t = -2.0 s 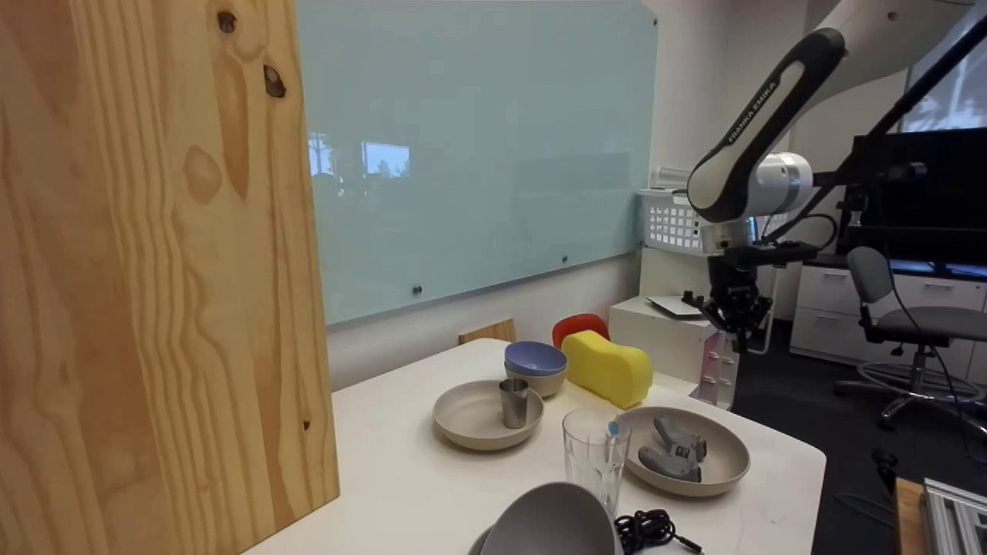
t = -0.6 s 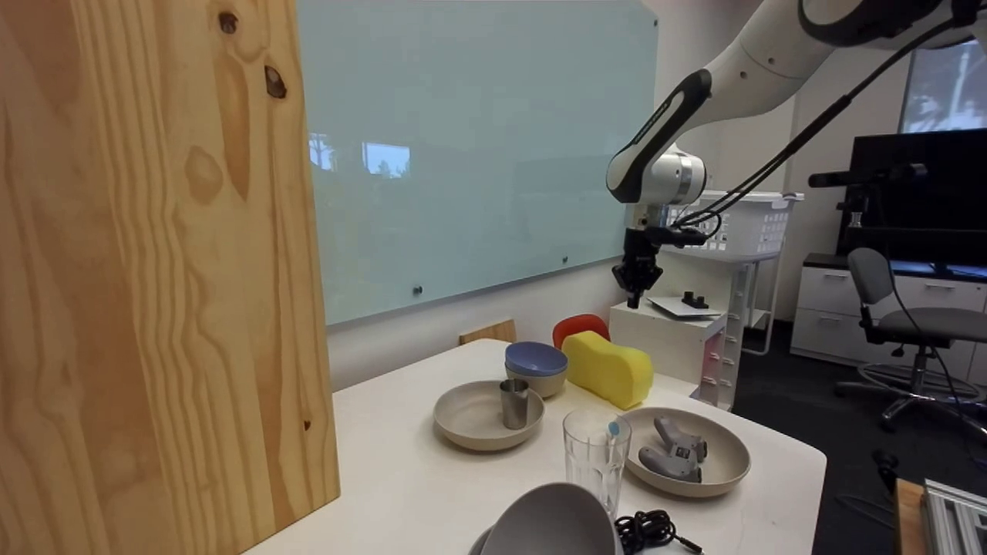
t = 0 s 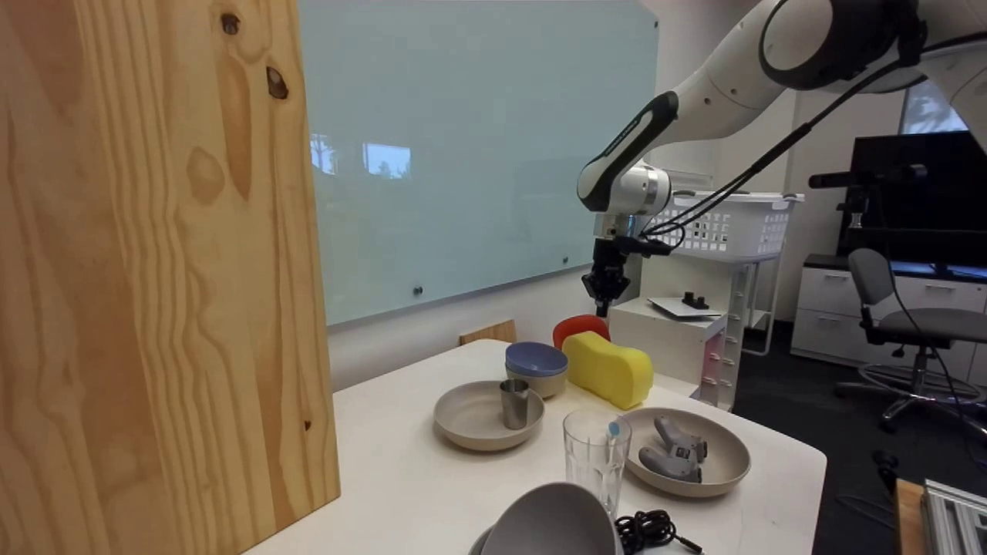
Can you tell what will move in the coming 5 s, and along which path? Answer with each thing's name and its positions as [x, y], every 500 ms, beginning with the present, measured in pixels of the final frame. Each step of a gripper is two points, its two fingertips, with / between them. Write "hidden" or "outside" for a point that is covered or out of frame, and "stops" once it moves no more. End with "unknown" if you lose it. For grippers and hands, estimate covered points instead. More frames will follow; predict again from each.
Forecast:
gripper: [603, 317]/[603, 317] [605, 327]/[604, 327] [608, 340]/[608, 340] [612, 349]/[611, 349] [613, 352]/[613, 352] [614, 353]/[613, 353] [625, 344]/[625, 344] [618, 337]/[618, 337] [617, 338]/[617, 338] [627, 348]/[627, 348] [634, 349]/[634, 349]

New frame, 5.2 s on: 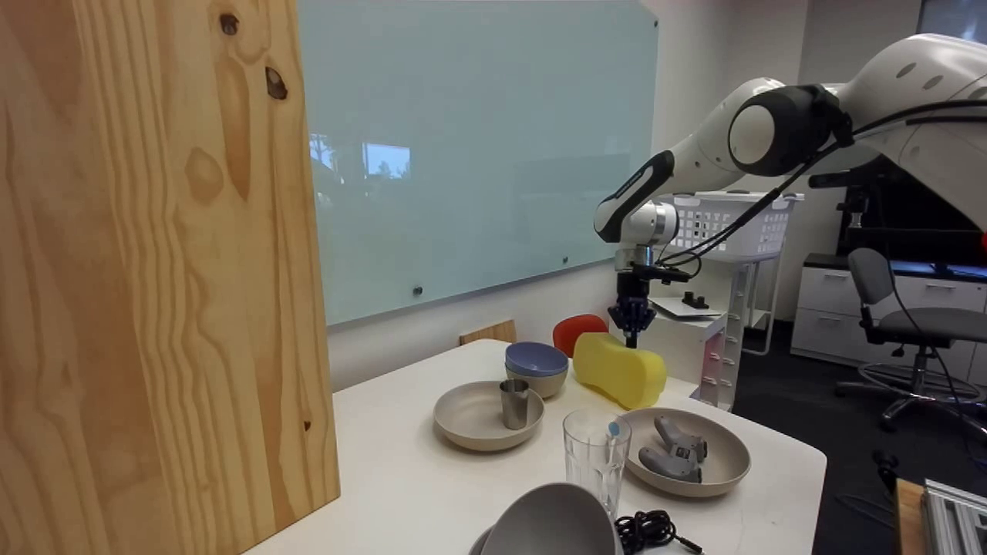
gripper: [634, 349]/[634, 349] [637, 353]/[637, 353] [649, 361]/[649, 361] [649, 365]/[649, 365] [650, 377]/[650, 377] [636, 362]/[636, 362] [616, 353]/[616, 353] [613, 364]/[613, 364] stops

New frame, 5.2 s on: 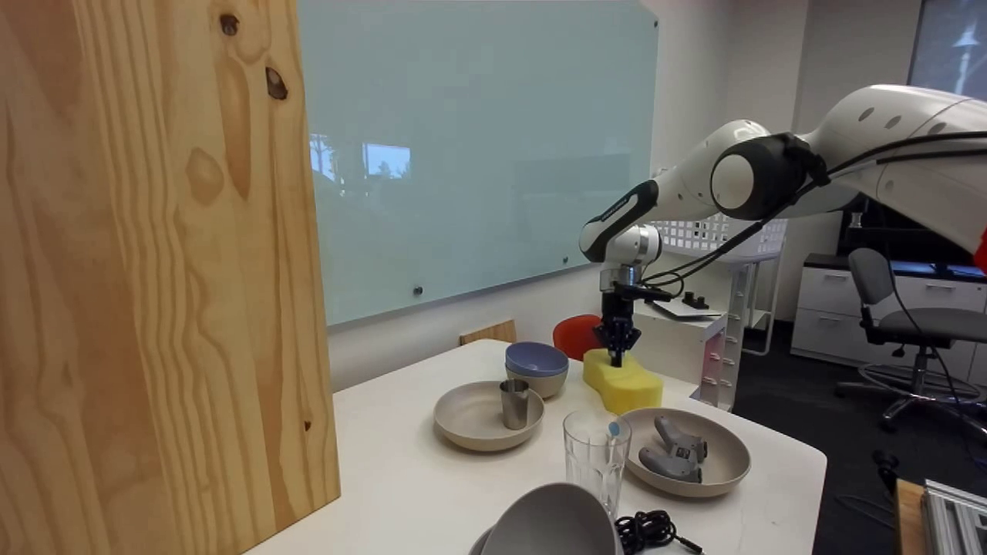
yellow sponge: [622, 382] [609, 383] [597, 384] [594, 385] [618, 384] [626, 383] [628, 382] stops
gripper: [619, 368]/[618, 368] [614, 368]/[613, 368] [591, 372]/[591, 372] [587, 373]/[587, 373] [615, 372]/[615, 372] [627, 367]/[626, 367] [609, 359]/[609, 359] [605, 367]/[605, 367] [615, 371]/[615, 371] [625, 368]/[625, 368] [659, 360]/[658, 360]

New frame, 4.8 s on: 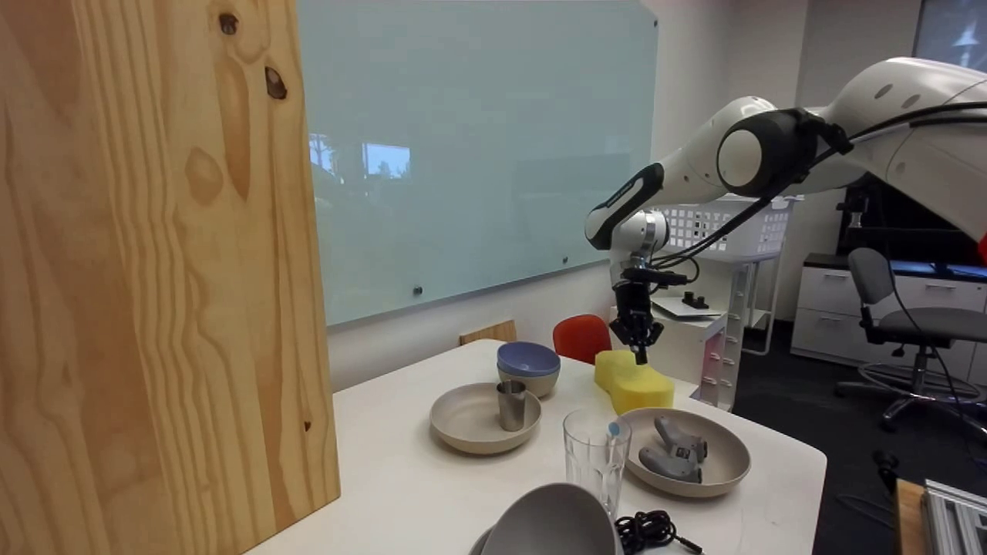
yellow sponge: [634, 382] [634, 382] [626, 383] [617, 384] [607, 386] [597, 389] [616, 390] [642, 392] stops
gripper: [645, 365]/[644, 365] [652, 349]/[651, 349] [641, 358]/[640, 358] [642, 373]/[641, 373] [615, 374]/[615, 374] [604, 379]/[604, 379] [626, 382]/[626, 382] [655, 380]/[655, 380] [651, 372]/[650, 372] [647, 376]/[638, 376] [623, 329]/[595, 326]

